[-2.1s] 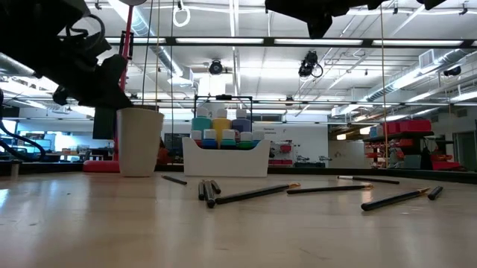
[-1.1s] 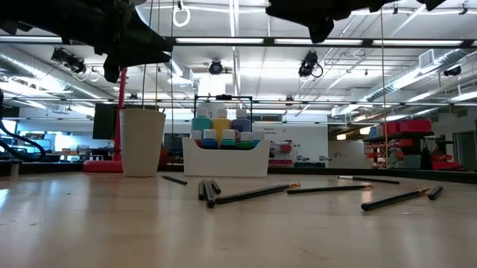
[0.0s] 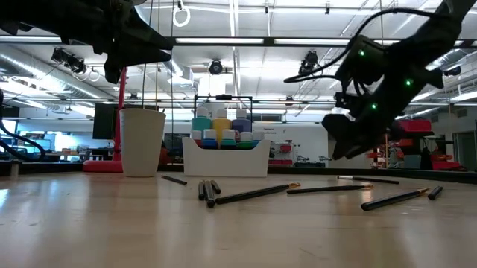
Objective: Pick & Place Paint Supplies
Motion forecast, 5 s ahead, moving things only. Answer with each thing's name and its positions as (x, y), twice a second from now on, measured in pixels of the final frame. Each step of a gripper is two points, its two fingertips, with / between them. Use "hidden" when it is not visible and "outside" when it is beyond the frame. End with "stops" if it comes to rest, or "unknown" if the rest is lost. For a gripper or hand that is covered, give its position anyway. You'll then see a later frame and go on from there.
black paintbrush with silver ferrule: (368, 179) (368, 179) (368, 179) (368, 178) (368, 177) (371, 176) (376, 176) stops
robot's right gripper: (334, 159)/(347, 158) (344, 173)/(355, 172) (348, 176)/(358, 177) (345, 185)/(353, 184) (340, 180)/(340, 180) (300, 117)/(300, 117) (306, 120)/(312, 124) (342, 157)/(354, 157) (344, 161)/(354, 160) (360, 167)/(369, 163) (369, 170)/(376, 166)

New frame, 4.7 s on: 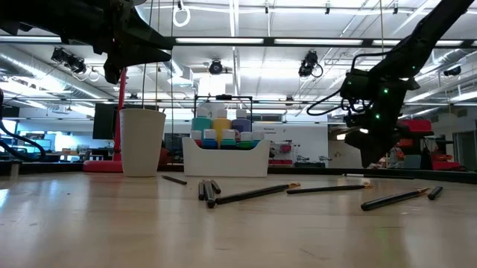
robot's right gripper: (365, 168)/(375, 164) (371, 168)/(378, 165) (383, 177)/(388, 172) (371, 180)/(375, 178) (370, 175)/(372, 174) (344, 165)/(355, 165) (351, 171)/(361, 171) (351, 179)/(360, 178) (354, 180)/(356, 179) (346, 170)/(346, 170) (334, 164)/(336, 164)

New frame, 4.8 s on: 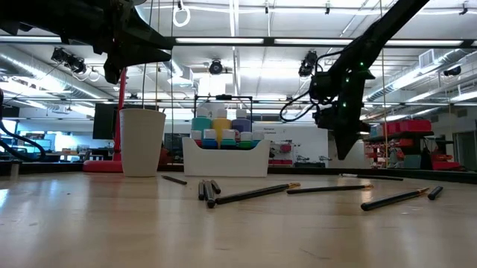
black paintbrush with silver ferrule: (371, 176) (371, 176) (371, 175) (343, 130) (308, 74) (274, 40) (240, 39) (213, 38) (212, 41) (203, 54) (182, 58)
robot's left gripper: (170, 56)/(172, 46) (170, 56)/(172, 46) (170, 56)/(172, 46) (170, 56)/(172, 46) (170, 56)/(173, 47) (175, 36)/(176, 24) (179, 23)/(178, 10) (211, 23)/(215, 3) (217, 23)/(221, 14) (214, 38)/(215, 36) (191, 37)/(192, 36)
robot's right gripper: (342, 160)/(342, 160) (338, 177)/(346, 176) (342, 181)/(342, 181) (328, 160)/(328, 160) (287, 77)/(287, 77) outside outside outside outside (206, 16)/(207, 22) (217, 59)/(219, 68)

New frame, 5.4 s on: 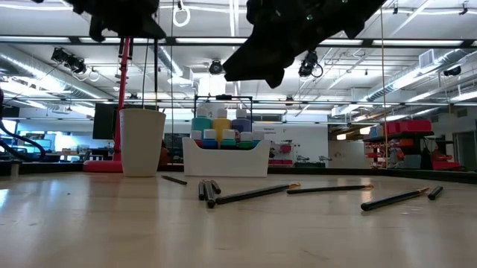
black paintbrush with silver ferrule: (156, 63) (149, 116) (139, 139) stops
black paintbrush with orange bristles: (329, 189) (329, 189) (329, 189) (329, 189) (329, 189) (329, 189) (326, 164) (304, 120) (248, 64) (211, 5) (218, 16)
black paintbrush with orange bristles: (256, 194) (256, 194) (256, 194) (256, 194) (256, 194) (256, 194) (241, 187) (237, 182) (249, 182) (262, 182) (274, 181)
black paintbrush: (201, 191) (201, 191) (201, 191) (201, 191) (201, 191) (201, 191) (184, 191) (177, 191) (186, 191) stops
robot's left gripper: (163, 35)/(164, 34) (159, 89)/(163, 89) (157, 97)/(168, 97) (159, 99)/(169, 99) (164, 94)/(174, 93) (168, 92)/(178, 91) (170, 94)/(179, 92) (200, 60)/(207, 54) (208, 58)/(211, 44) (214, 34)/(215, 16) (209, 47)/(211, 23)
robot's right gripper: (225, 68)/(226, 77) (226, 69)/(227, 78) (258, 97)/(259, 109) (370, 150)/(357, 153) (380, 168)/(364, 167) (380, 194)/(364, 192) (378, 189)/(377, 189) (369, 140)/(369, 140) (265, 68)/(265, 68) (229, 23)/(229, 23) (230, 32)/(230, 32)

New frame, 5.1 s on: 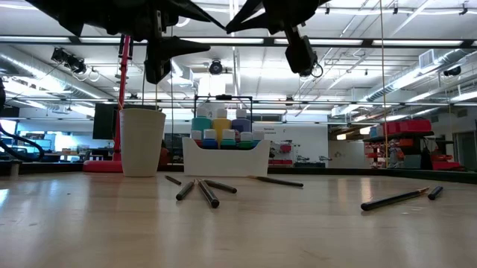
black paintbrush with orange bristles: (219, 19) (220, 11) (218, 10) (216, 11) (212, 16) (204, 38) (202, 55) (200, 73) (191, 87) (152, 84) (145, 122)
black paintbrush with orange bristles: (277, 181) (290, 181) (304, 181) (319, 181) (334, 181) (351, 182) (367, 182) (384, 183) (402, 183) (420, 184) (426, 185)
robot's left gripper: (209, 47)/(211, 20) (219, 56)/(221, 25) (216, 61)/(220, 31) (222, 42)/(224, 9) (221, 54)/(224, 24) (222, 52)/(223, 45) (222, 52)/(222, 48) (216, 70)/(217, 68) (211, 73)/(211, 72) (161, 66)/(162, 65) (156, 97)/(160, 97)
robot's right gripper: (228, 30)/(228, 30) (226, 33)/(226, 33) (227, 28)/(227, 28) (228, 34)/(228, 34) (228, 37)/(228, 37) (228, 37)/(228, 37) (226, 41)/(223, 35) (230, 48)/(229, 36) (216, 60)/(218, 63) (225, 73)/(226, 76) (233, 86)/(235, 89)

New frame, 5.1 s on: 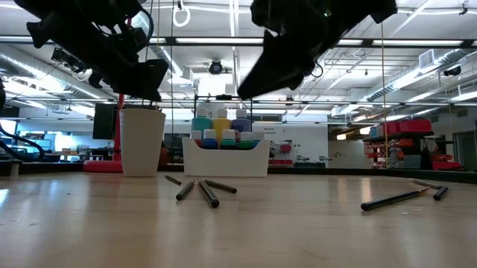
black paintbrush with orange bristles: (427, 185) (424, 185) (423, 185) (423, 185) (423, 185) (412, 183) (426, 182) (390, 139) (305, 68) (268, 27) (238, 33)
black paintbrush: (440, 193) (439, 193) (437, 193) (437, 193) (437, 193) (437, 193) (440, 193) (453, 195) (471, 199) hidden hidden
robot's left gripper: (156, 98)/(161, 98) (155, 98)/(164, 98) (177, 46)/(185, 44) (179, 22)/(186, 17) (179, 21)/(186, 15) (180, 17)/(187, 12) (180, 17)/(187, 12) (181, 17)/(187, 12) (189, 14)/(194, 7) (216, 3)/outside outside
robot's right gripper: (239, 93)/(242, 97) (305, 142)/(310, 141) (363, 114)/(370, 111) (402, 145)/(412, 143) (398, 169)/(411, 169) (400, 182)/(413, 181) (400, 185)/(406, 185) (379, 177)/(379, 177) (269, 51)/(269, 52) outside outside

